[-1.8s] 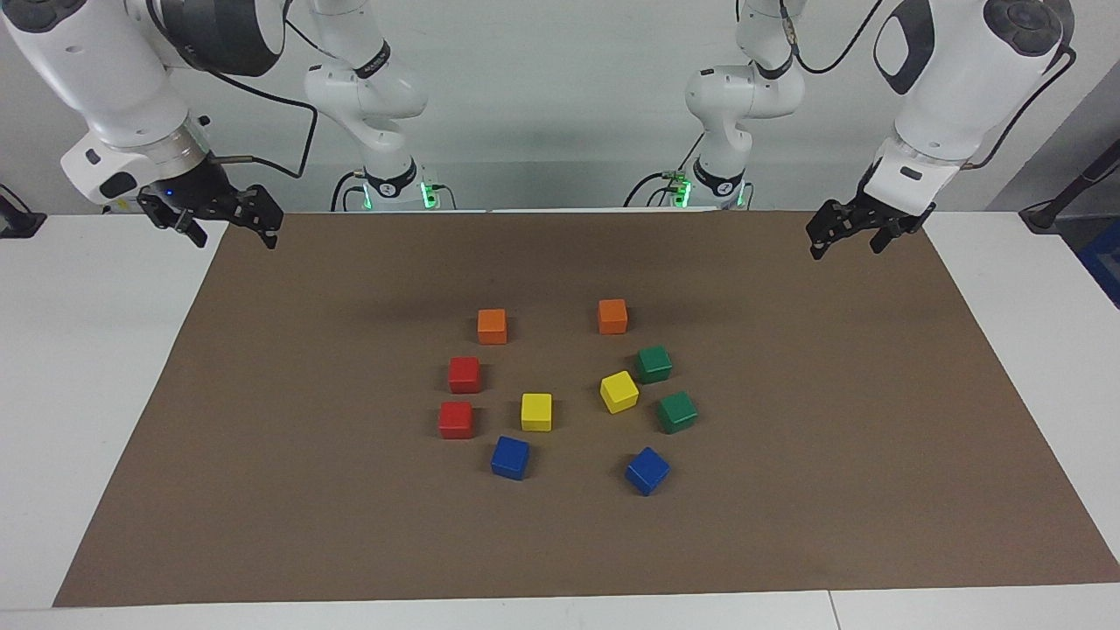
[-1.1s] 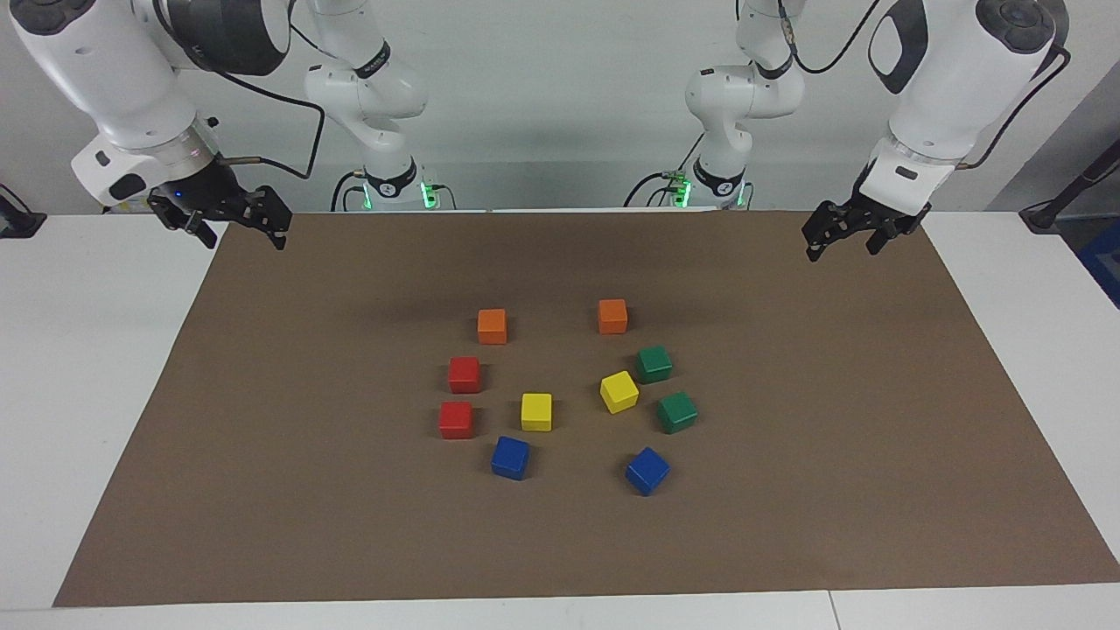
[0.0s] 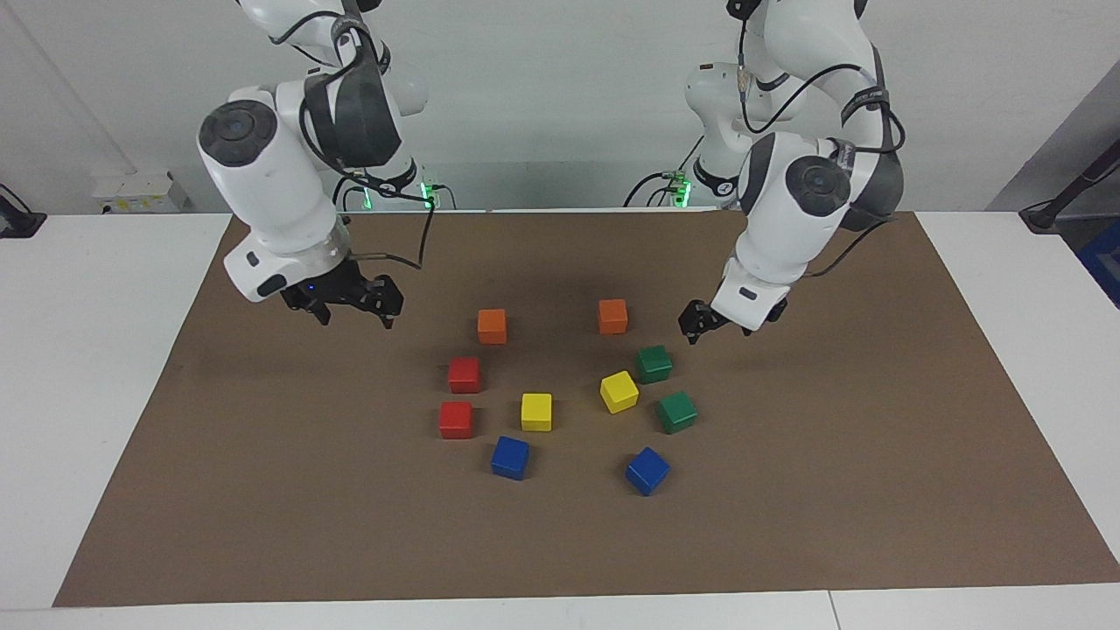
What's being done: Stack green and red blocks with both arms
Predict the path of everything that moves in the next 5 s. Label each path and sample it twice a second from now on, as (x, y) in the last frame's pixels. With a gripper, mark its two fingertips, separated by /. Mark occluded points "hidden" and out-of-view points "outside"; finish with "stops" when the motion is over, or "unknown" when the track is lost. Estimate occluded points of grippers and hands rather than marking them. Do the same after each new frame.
red cube: (464, 374) (464, 374) (464, 374) (464, 374) (464, 374) (464, 374) (464, 374) (447, 375) (366, 383) (315, 374) (317, 370)
green cube: (653, 364) (653, 364) (653, 364) (653, 364) (653, 364) (657, 361) (732, 359) (808, 362) (819, 375) stops
robot's left gripper: (695, 340)/(744, 332) (645, 355)/(691, 346) (638, 365)/(683, 355) (637, 371)/(680, 359) (635, 375)/(677, 362) (644, 374)/(668, 366) (716, 362)/(742, 356) (798, 369)/(825, 367) (807, 381)/(834, 380) (806, 387)/(833, 386) (803, 388)/(847, 386)
robot's right gripper: (329, 320)/(388, 324) (412, 355)/(465, 360) (420, 364)/(470, 369) (434, 367)/(482, 372) (449, 373)/(497, 378) (439, 377)/(485, 383) (445, 377)/(488, 381) (446, 376)/(473, 380) (350, 385)/(382, 386) (305, 375)/(335, 372) (312, 365)/(340, 363)

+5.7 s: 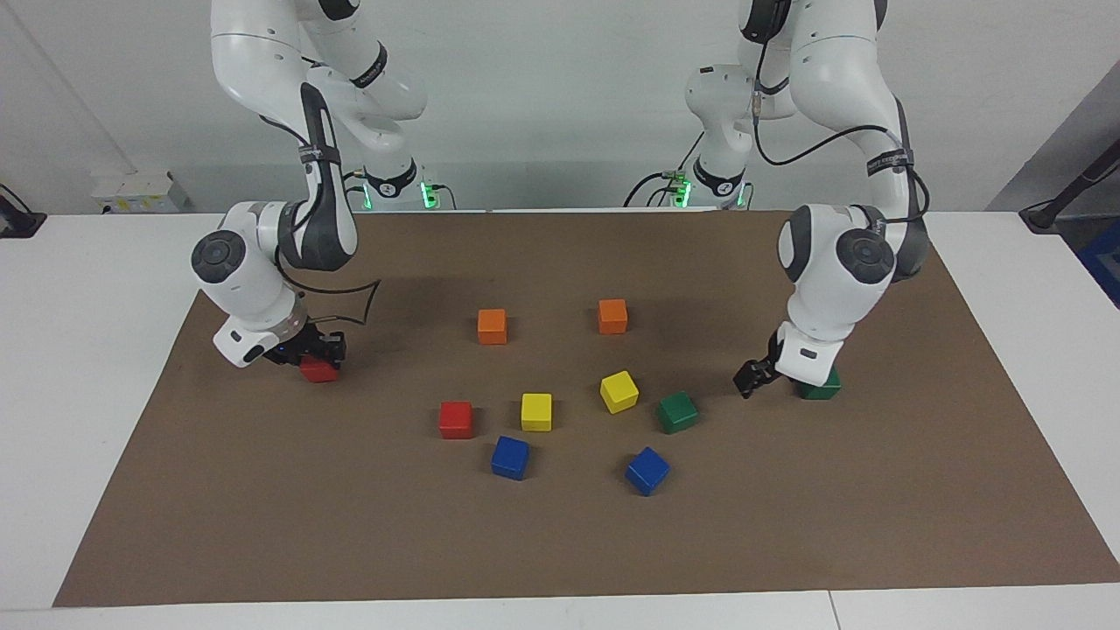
green cube: (677, 411) (677, 411) (677, 411) (677, 411) (677, 411) (677, 412) (689, 407) (746, 386) (830, 363) (855, 356) (844, 359)
robot's left gripper: (743, 394)/(785, 378) (682, 398)/(724, 379) (668, 418)/(711, 399) (663, 421)/(706, 403) (654, 425)/(696, 407) (654, 424)/(694, 408) (665, 418)/(689, 408) (747, 381)/(775, 375) (843, 349)/(873, 348) (833, 358)/(861, 360) (823, 365)/(850, 366)
robot's right gripper: (308, 368)/(336, 366) (297, 368)/(341, 365) (281, 359)/(334, 356) (333, 366)/(391, 360) (395, 407)/(449, 403) (422, 419)/(476, 418) (419, 421)/(473, 422) (425, 424)/(478, 425) (428, 424)/(479, 425) (429, 423)/(479, 424) (439, 423)/(468, 424)

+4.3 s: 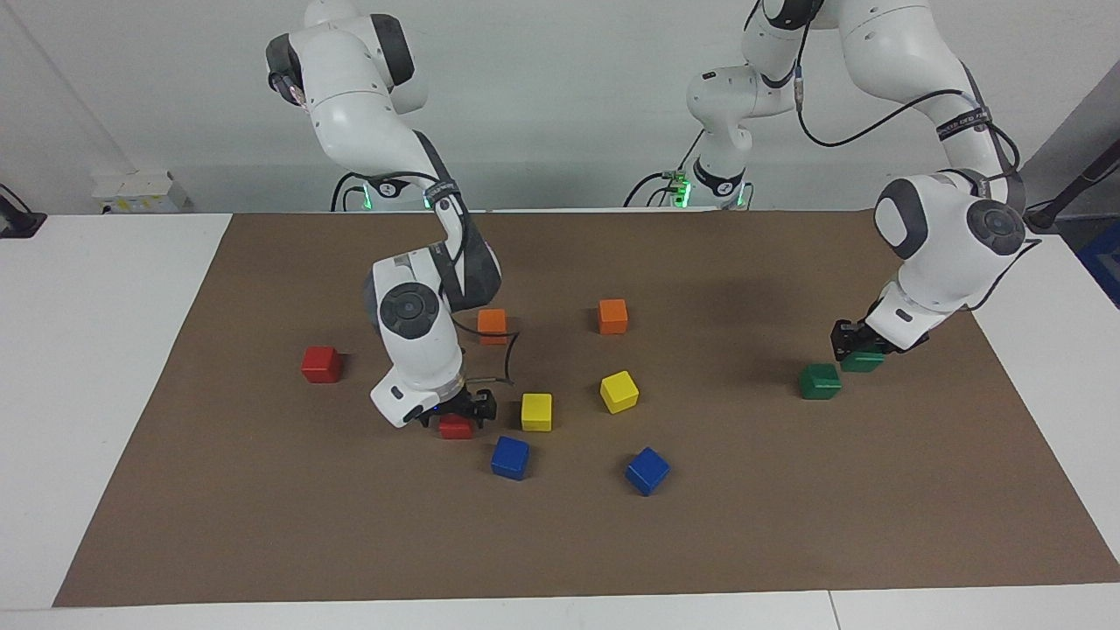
red cube: (457, 420) (454, 420) (406, 400) (356, 371) (317, 342) (303, 340) (303, 341) (308, 343) stops
green cube: (861, 355) (846, 358) (841, 361) (839, 362) stops
robot's left gripper: (842, 356)/(871, 357) (827, 362)/(855, 363) (820, 366)/(847, 367) (821, 367)/(847, 366) (819, 368)/(846, 367) (817, 369)/(844, 368) (815, 370)/(841, 369) (809, 371)/(847, 368) (805, 370)/(850, 366) (824, 334)/(873, 331) (835, 258)/(886, 255)
robot's right gripper: (428, 423)/(478, 424) (439, 425)/(470, 425) (417, 412)/(447, 414) (331, 370)/(364, 370) (307, 339)/(339, 339) (289, 343)/(320, 343) (291, 345)/(322, 345) stops

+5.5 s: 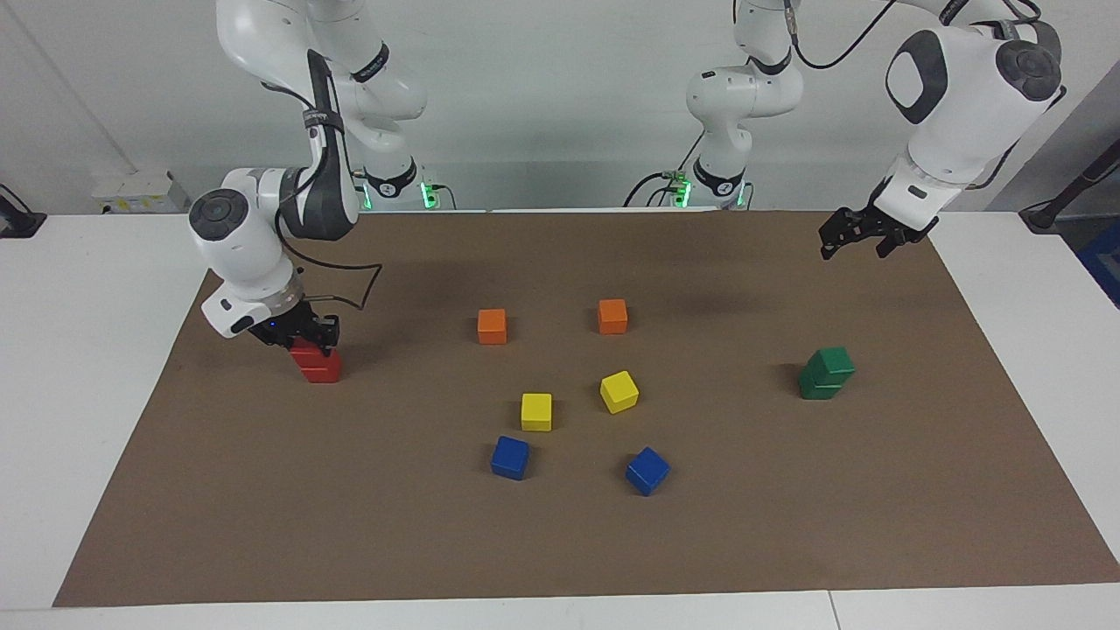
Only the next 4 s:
robot's right gripper: (297, 352)/(326, 353) (298, 353)/(326, 353) (286, 350)/(336, 351) (280, 353)/(331, 354) (244, 343)/(303, 344) (244, 282)/(305, 283) (242, 248)/(304, 249) (243, 246)/(305, 247) (241, 239)/(304, 240)

